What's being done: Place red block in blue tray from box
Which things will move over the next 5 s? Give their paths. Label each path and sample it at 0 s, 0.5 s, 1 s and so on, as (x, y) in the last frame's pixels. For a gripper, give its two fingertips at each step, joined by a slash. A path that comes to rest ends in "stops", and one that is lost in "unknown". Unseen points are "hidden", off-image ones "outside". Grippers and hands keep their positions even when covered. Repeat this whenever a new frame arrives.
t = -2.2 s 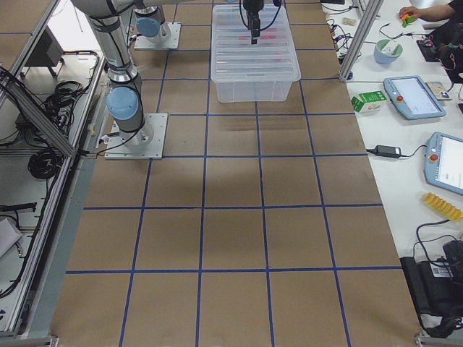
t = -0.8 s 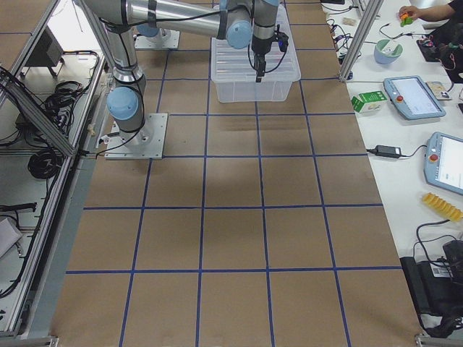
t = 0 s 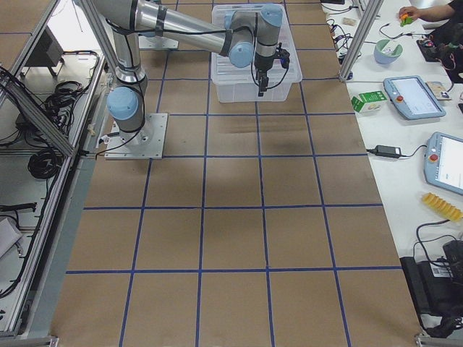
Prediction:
clear plastic box lid: (255, 44) (256, 55) (257, 66) stops
robot's left gripper: outside outside outside outside (249, 7)/(247, 16) (246, 26)/(245, 35) (244, 33)/(243, 42) (244, 35)/(243, 44) (244, 38)/(242, 47) (243, 42)/(241, 49) (246, 40)/(246, 44)
robot's right gripper: (259, 85)/(261, 98) (262, 101)/(265, 115) (261, 107)/(264, 121) (261, 104)/(263, 119) (255, 51)/(259, 64) (245, 36)/(246, 50) stops

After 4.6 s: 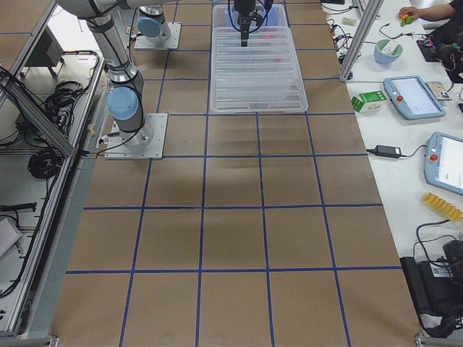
clear plastic box lid: (258, 69) (258, 69) (258, 69) (258, 69) (258, 69) (258, 69) (258, 65) (258, 60) (257, 53) (256, 45) (255, 43)
robot's left gripper: (243, 42)/(242, 49) (247, 39)/(247, 42) (253, 14)/(252, 18) outside outside/(252, 0) (251, 14)/(251, 17) (255, 7)/(255, 13) outside outside outside outside
robot's right gripper: (244, 33)/(244, 46) (244, 33)/(244, 47) (247, 36)/(247, 50) (251, 60)/(254, 75) (245, 100)/(247, 117) (244, 114)/(245, 132) (247, 117)/(249, 135) (251, 106)/(252, 123) (251, 89)/(251, 104) (253, 83)/(252, 98) (257, 53)/(256, 68)

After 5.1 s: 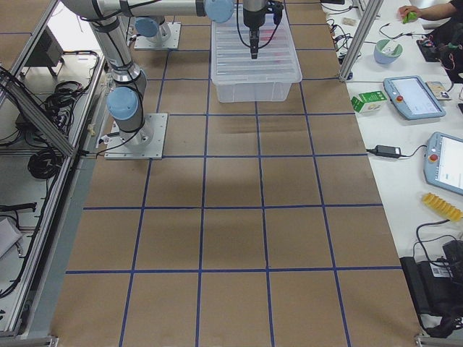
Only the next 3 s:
robot's right gripper: (255, 42)/(254, 57) (249, 37)/(248, 51) stops

